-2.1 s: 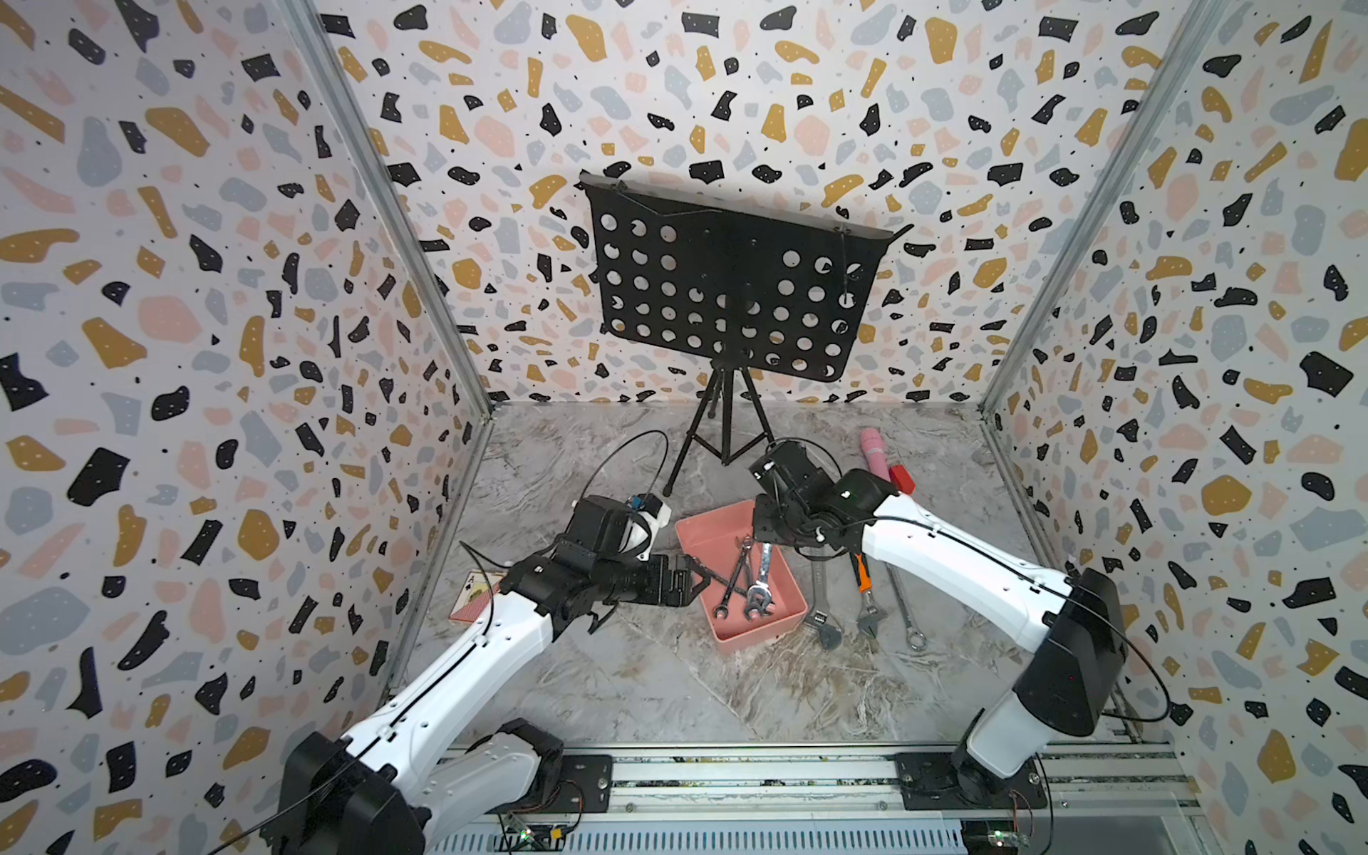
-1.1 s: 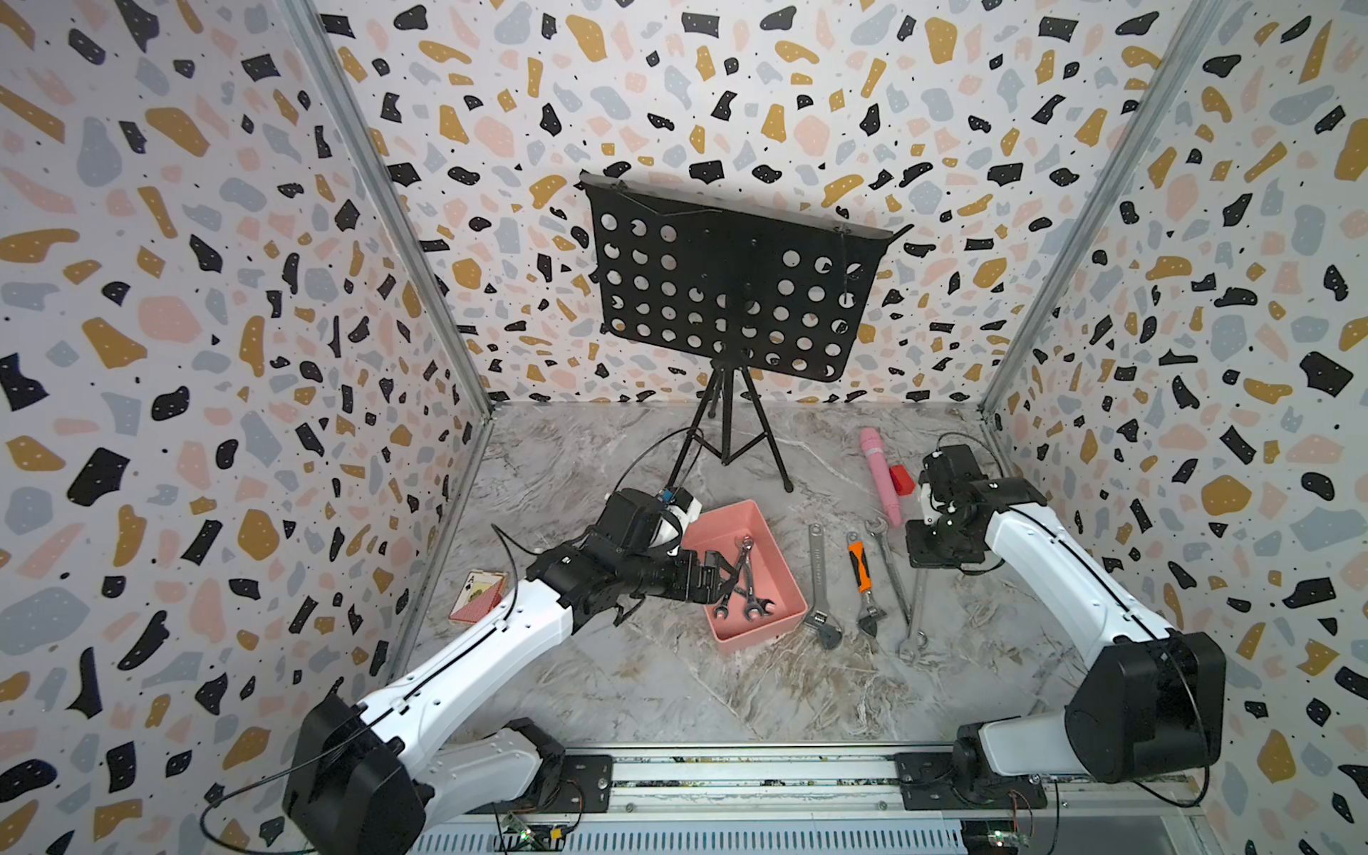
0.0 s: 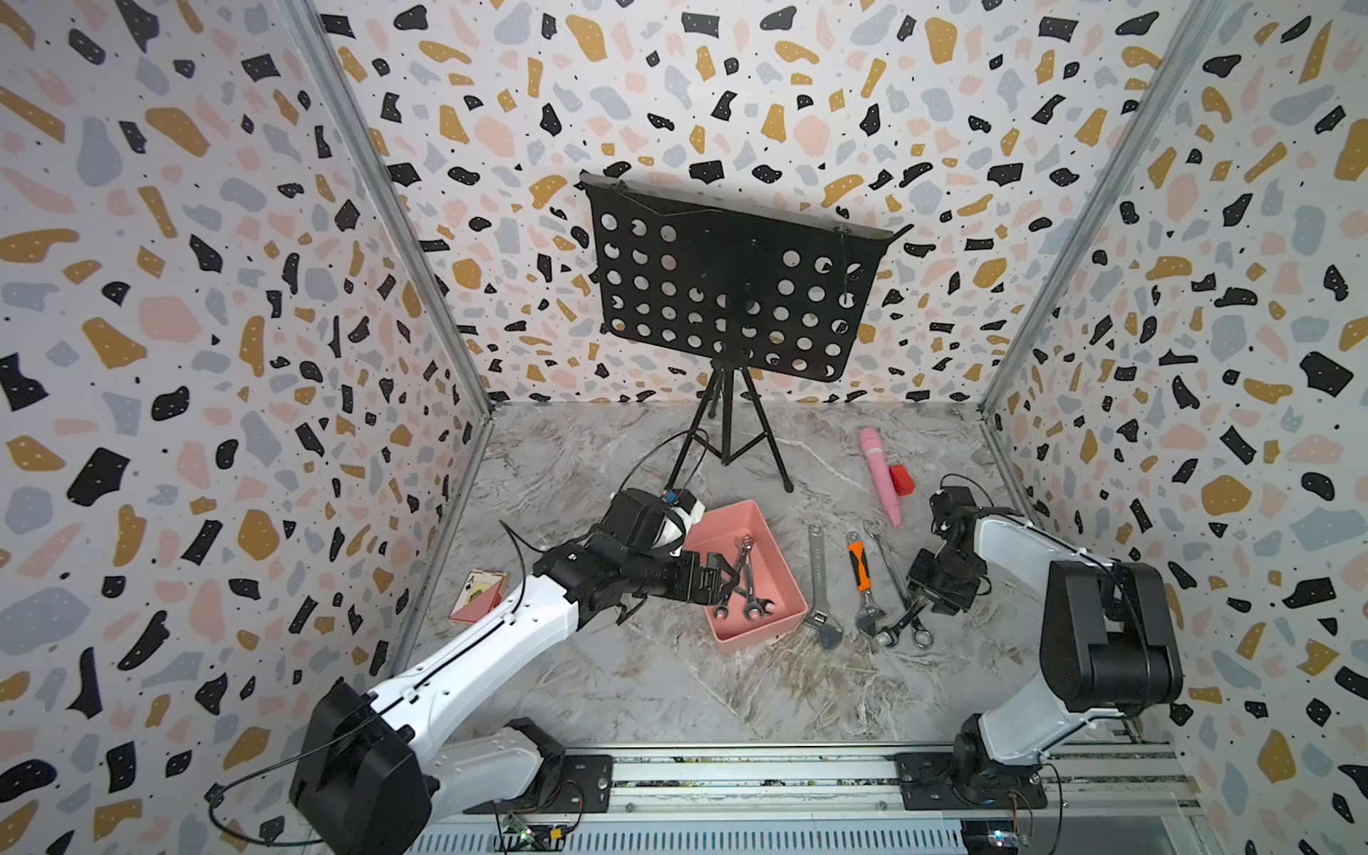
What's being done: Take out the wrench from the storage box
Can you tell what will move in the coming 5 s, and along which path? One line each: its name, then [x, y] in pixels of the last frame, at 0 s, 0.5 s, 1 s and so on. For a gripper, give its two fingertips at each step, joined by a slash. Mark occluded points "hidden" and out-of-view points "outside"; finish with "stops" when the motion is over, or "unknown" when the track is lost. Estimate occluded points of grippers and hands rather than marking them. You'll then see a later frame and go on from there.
left gripper: [737, 588]/[737, 571] [740, 588]/[740, 571] [740, 588]/[740, 571] [740, 588]/[740, 571] [740, 588]/[740, 571] [737, 588]/[737, 571] [750, 589]/[750, 571] [747, 591]/[757, 580] [734, 593]/[752, 592] [727, 594]/[746, 598] [725, 589]/[738, 593]
right gripper: [917, 596]/[926, 603] [919, 598]/[930, 603] [926, 581]/[936, 586] [924, 577]/[935, 579] [922, 572]/[934, 573] [919, 571]/[938, 571] [883, 546]/[894, 539] [854, 538]/[862, 527] [843, 535]/[852, 525] stops

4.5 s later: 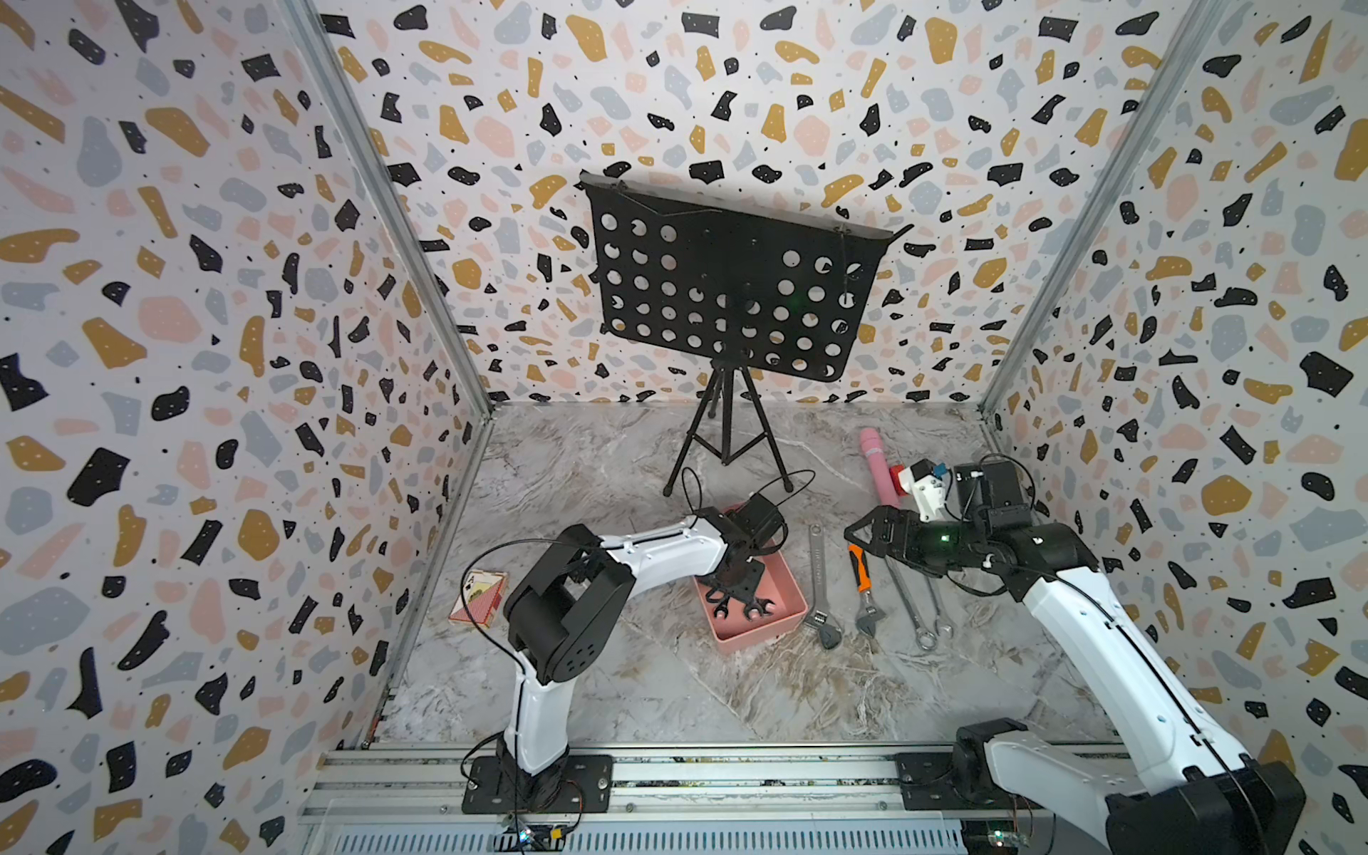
dark steel wrench: [733, 579] [732, 578] [731, 577] [729, 576] [719, 566] [683, 574] [658, 588] [658, 597] stops
left gripper: [727, 594]/[746, 598] [725, 589]/[738, 593] [725, 586]/[733, 590] [723, 580]/[732, 584] [714, 570]/[722, 573] [678, 584]/[687, 585] [652, 599]/[663, 599] [652, 600]/[663, 600] [654, 601]/[666, 601] [654, 599]/[676, 599] [674, 580]/[698, 580]

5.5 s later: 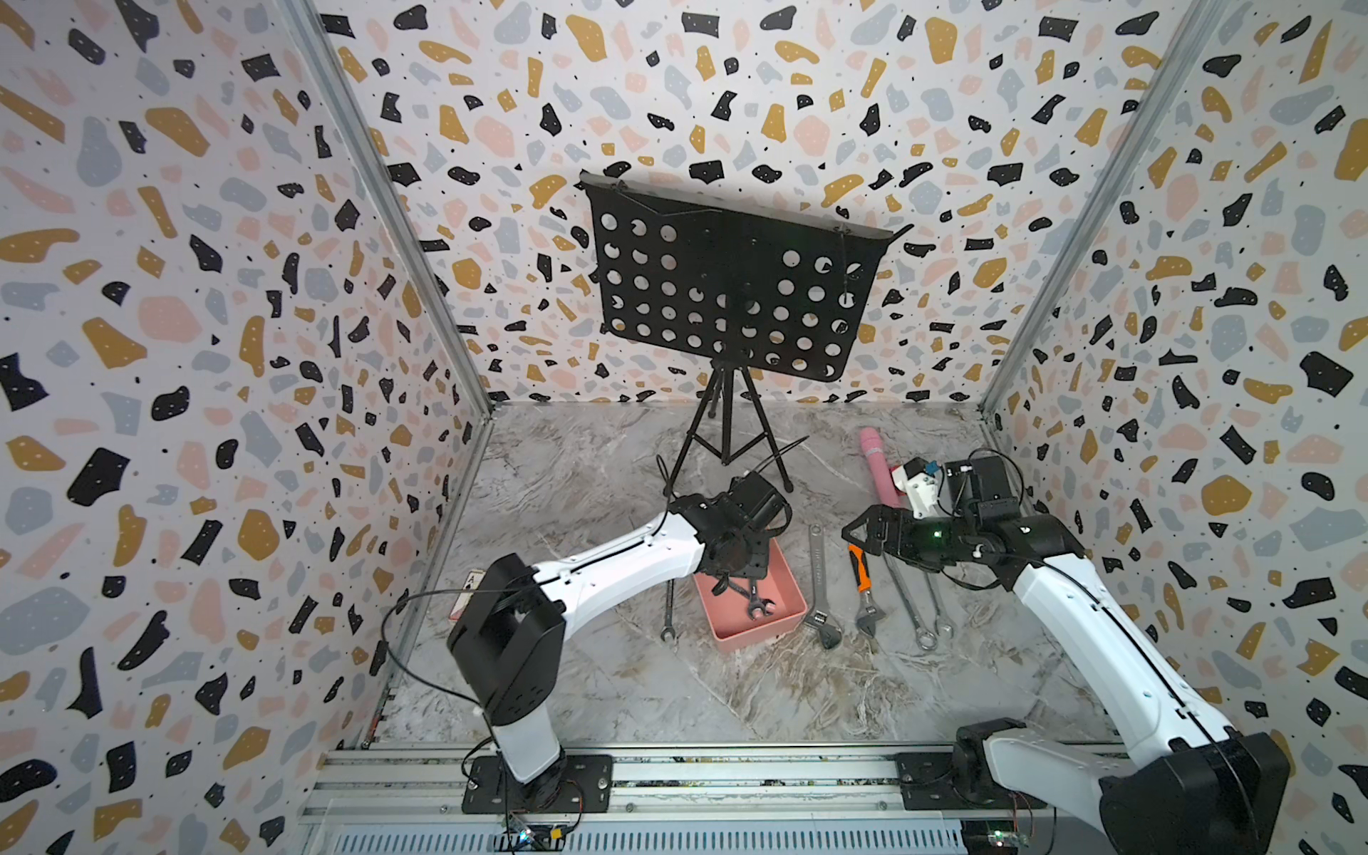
silver wrench: [750, 575] [750, 575] [750, 575] [743, 579] [735, 584] [735, 579] [735, 566] [671, 564] [637, 592] stops
left gripper: [740, 579]/[763, 579] [744, 594]/[765, 594] [742, 596]/[761, 598] [733, 596]/[748, 600] [725, 596]/[735, 601] [722, 592]/[733, 596] [725, 577]/[735, 581] [663, 575]/[673, 577] [631, 601]/[641, 601] [657, 593]/[672, 593] [683, 585]/[702, 585]

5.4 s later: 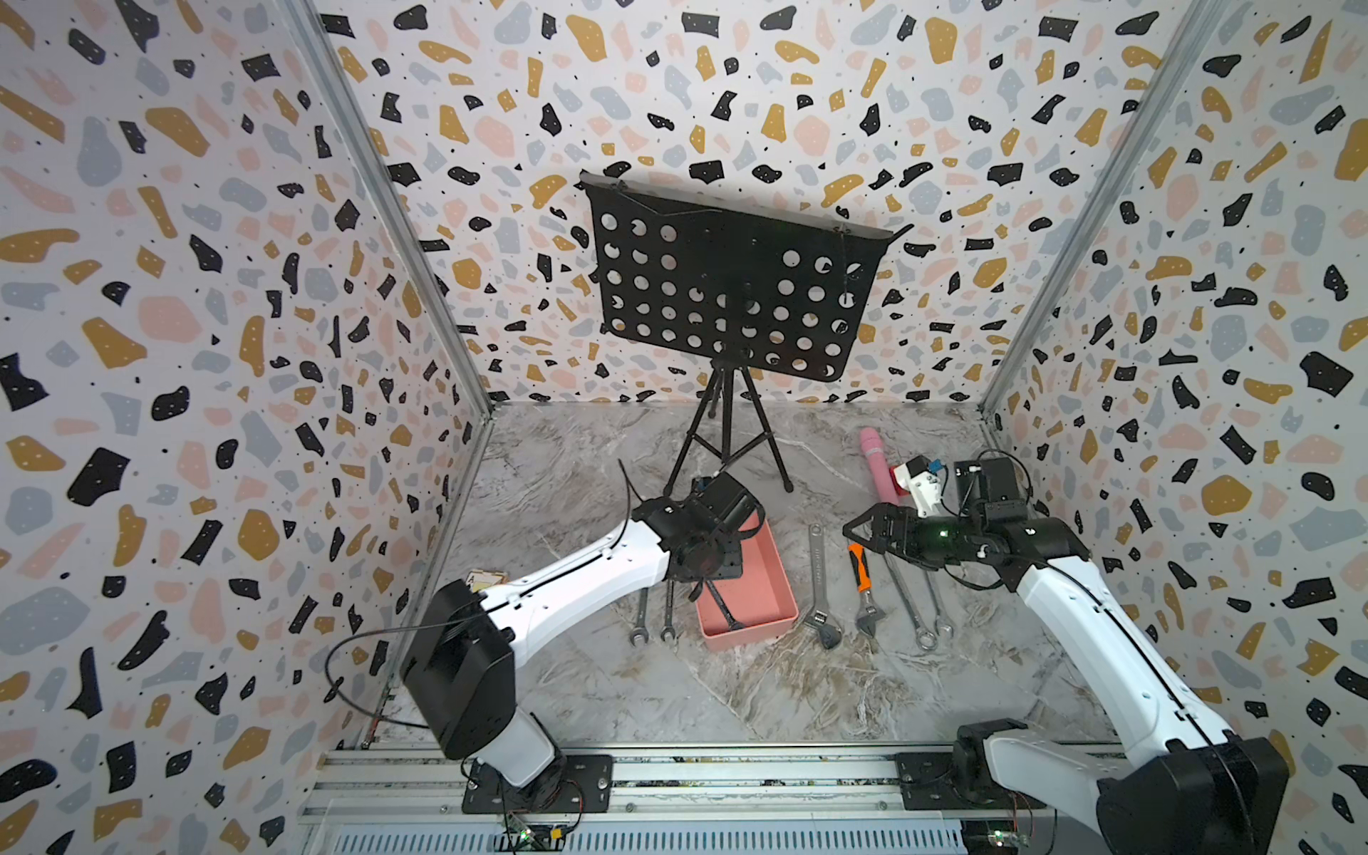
steel combination wrench: [716, 594] [713, 594] [700, 594] [705, 594] [711, 593] [713, 592] [715, 589] [714, 581] [687, 578] [635, 590] [624, 600]
left gripper: [703, 579]/[727, 579] [702, 594]/[723, 590] [692, 594]/[710, 592] [698, 594]/[713, 592] [704, 591]/[716, 591] [708, 590]/[719, 590] [711, 585]/[722, 585] [710, 573]/[720, 573] [682, 569]/[693, 569] [631, 579]/[641, 579] [619, 587]/[630, 587]

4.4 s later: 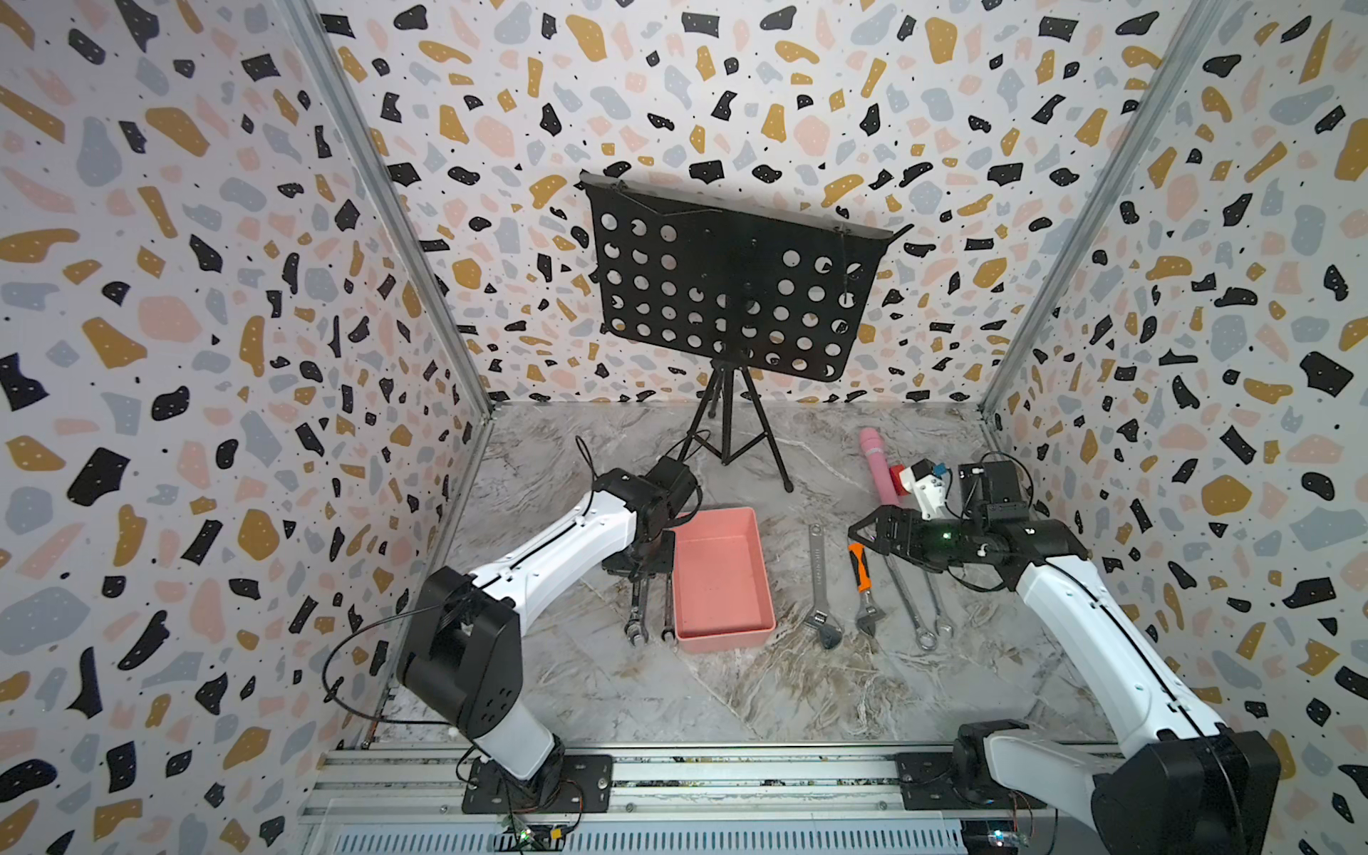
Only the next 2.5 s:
left gripper: [633, 577]/[643, 577] [622, 588]/[633, 588] [613, 586]/[626, 586] [608, 571]/[615, 559] [603, 556]/[604, 532] [592, 537]/[588, 504]
right gripper: [849, 537]/[855, 526] [849, 537]/[855, 526] [849, 539]/[855, 528] [881, 549]/[887, 531] [913, 559]/[919, 535] [926, 560]/[932, 532]

